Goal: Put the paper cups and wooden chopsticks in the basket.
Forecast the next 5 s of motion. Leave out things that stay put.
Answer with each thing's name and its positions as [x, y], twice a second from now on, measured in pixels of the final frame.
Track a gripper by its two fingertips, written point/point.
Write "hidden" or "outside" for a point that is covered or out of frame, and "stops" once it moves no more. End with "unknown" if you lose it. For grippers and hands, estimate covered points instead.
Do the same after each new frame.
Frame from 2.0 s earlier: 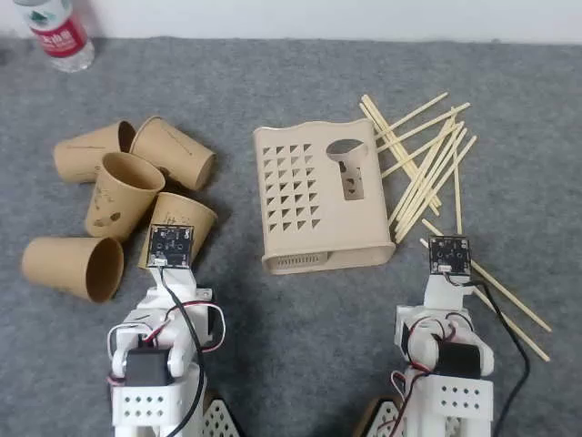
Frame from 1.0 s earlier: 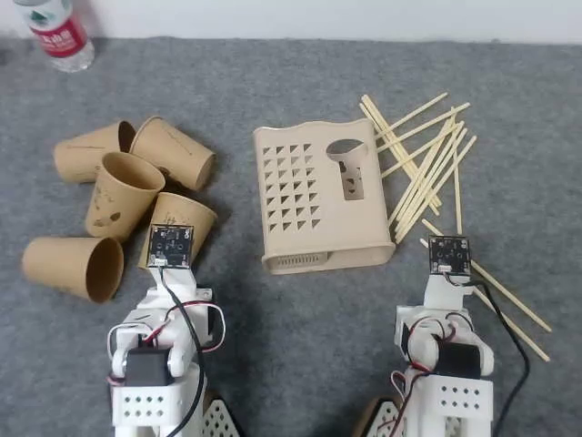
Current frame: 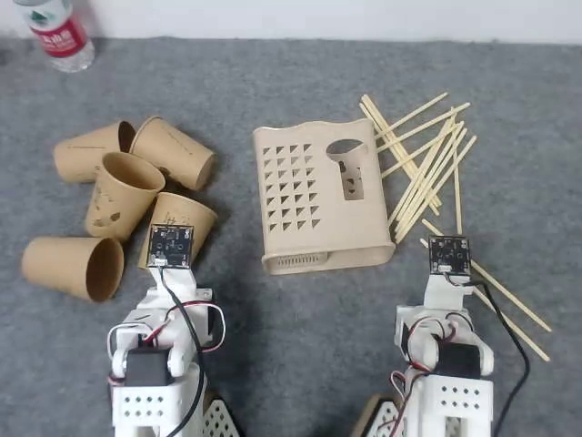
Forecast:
left gripper: [178, 290]/[189, 290] [178, 290]/[189, 290] [178, 290]/[189, 290] [178, 290]/[189, 290] [178, 290]/[189, 290] [178, 290]/[189, 290] [178, 290]/[189, 290] [178, 290]/[189, 290] [176, 274]/[190, 273] [174, 259]/[191, 257] [171, 247]/[190, 245]
right gripper: [424, 300]/[435, 301] [424, 300]/[435, 301] [424, 300]/[435, 301] [424, 300]/[435, 301] [424, 300]/[435, 301] [424, 300]/[435, 301] [424, 300]/[435, 301] [424, 300]/[435, 301] [424, 296]/[435, 297] [424, 292]/[436, 292] [426, 258]/[439, 259]

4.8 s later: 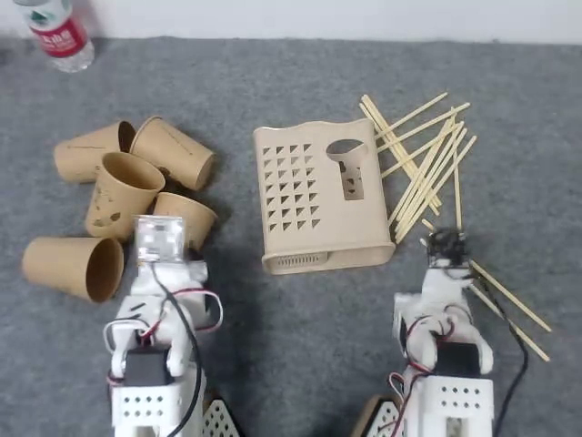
beige plastic basket: [324, 197] [324, 197] [324, 197] [324, 197] [324, 197] [321, 198] [316, 198] [292, 176] [286, 188] [298, 237] [305, 245]
left gripper: [173, 249]/[191, 248] [168, 244]/[188, 241] [173, 244]/[211, 242] [173, 244]/[212, 242] [173, 244]/[212, 241] [173, 244]/[212, 240] [175, 244]/[215, 240] stops
right gripper: [424, 290]/[436, 290] [428, 211]/[443, 212] [412, 179]/[436, 177] [372, 155]/[400, 150] [346, 147]/[377, 140] [344, 158]/[374, 149] [344, 159]/[367, 149] [333, 122]/[358, 111] [362, 116]/[386, 76] [380, 175]/[391, 121] [370, 210]/[373, 161]

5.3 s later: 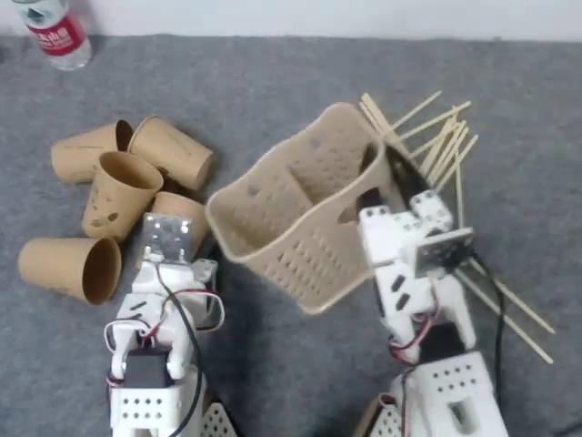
beige plastic basket: [305, 209] [280, 231] [283, 235] [285, 238] [286, 239] [286, 240] [286, 240] [255, 207] [237, 194] [235, 191] [233, 190]
brown paper cup: [121, 195] [121, 195] [121, 195] [121, 195] [121, 195] [121, 195] [121, 195] [117, 195] [52, 197] [34, 203] [33, 203]
brown paper cup: [174, 233] [174, 233] [175, 235] [176, 237] [176, 238] [176, 238] [176, 238] [165, 231] [147, 216] stops
left gripper: [175, 243]/[216, 240] [145, 242]/[187, 234] [167, 221]/[209, 215] [189, 200]/[231, 196] [215, 184]/[250, 190] [232, 186]/[258, 202] [236, 209]/[254, 226] [215, 195]/[227, 206] [194, 175]/[208, 184] [185, 157]/[211, 164] [156, 129]/[198, 127]
right gripper: [362, 189]/[371, 144] [327, 198]/[329, 162] [330, 203]/[332, 167] [333, 207]/[335, 172] [336, 209]/[340, 175] [338, 210]/[342, 177] [338, 213]/[340, 178] [334, 197]/[373, 176] [333, 193]/[382, 176] stops

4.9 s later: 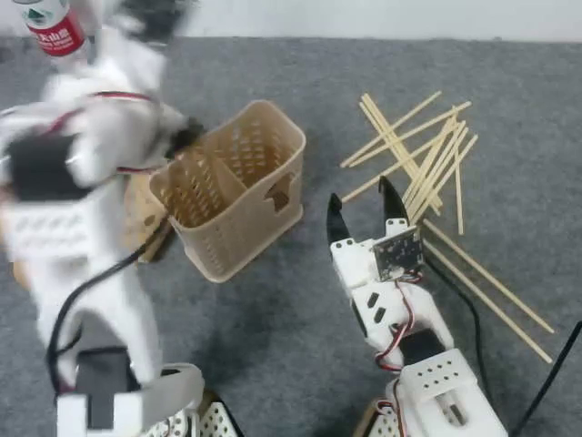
brown paper cup: [33, 203] [33, 203] [33, 203] [34, 204] [46, 207] [91, 209] [103, 211] stops
brown paper cup: [145, 216] [145, 216] [145, 216] [145, 216] [149, 217] [165, 221] [170, 222] stops
brown paper cup: [65, 264] [65, 264] [65, 264] [65, 264] [66, 267] [68, 273] stops
left gripper: [156, 129]/[198, 127] outside outside outside [8, 203]/[16, 196] [45, 192]/[57, 183] [49, 192]/[67, 184] [45, 196]/[69, 188] [55, 203]/[84, 196] [66, 209]/[97, 202] [69, 202]/[88, 195]

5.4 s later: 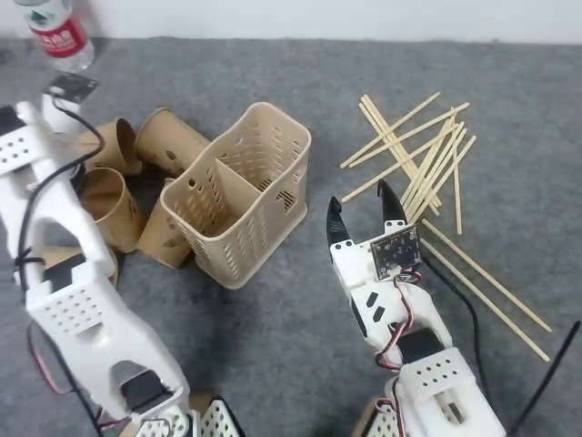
brown paper cup: [102, 209] [102, 205] [103, 200] [115, 158] [166, 107] [253, 112] [270, 134] [271, 142] [267, 147] [263, 151] [262, 153]
left gripper: [71, 196]/[82, 189] [71, 193]/[81, 186] [71, 189]/[81, 183] [85, 170]/[98, 166] [102, 77]/[122, 75] [205, 94]/[223, 92] [231, 114]/[255, 112] [224, 117]/[271, 113] [163, 127]/[205, 120] [102, 138]/[138, 127] [88, 140]/[122, 125]

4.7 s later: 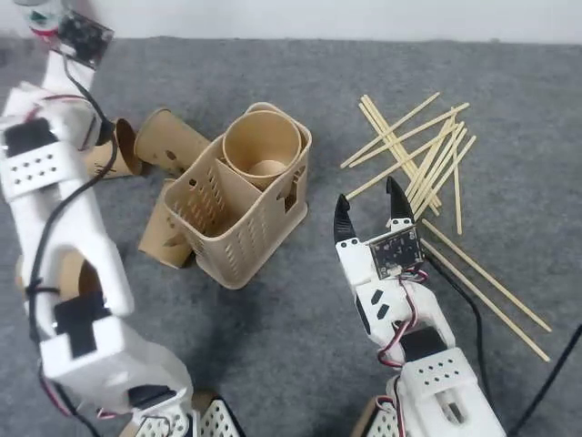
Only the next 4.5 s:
brown paper cup: [97, 150] [101, 151] [97, 155] [81, 165] [65, 175] [36, 186] [4, 178] [0, 189] [0, 189] hidden
brown paper cup: [176, 147] [174, 145] [185, 145] [213, 147] [242, 148] stops
left gripper: [77, 142]/[112, 130] [95, 139]/[129, 122] [98, 141]/[130, 123] [80, 152]/[105, 138] [62, 164]/[80, 154] [16, 175]/[34, 165] [0, 180]/[7, 176] outside outside [0, 173]/[24, 157]

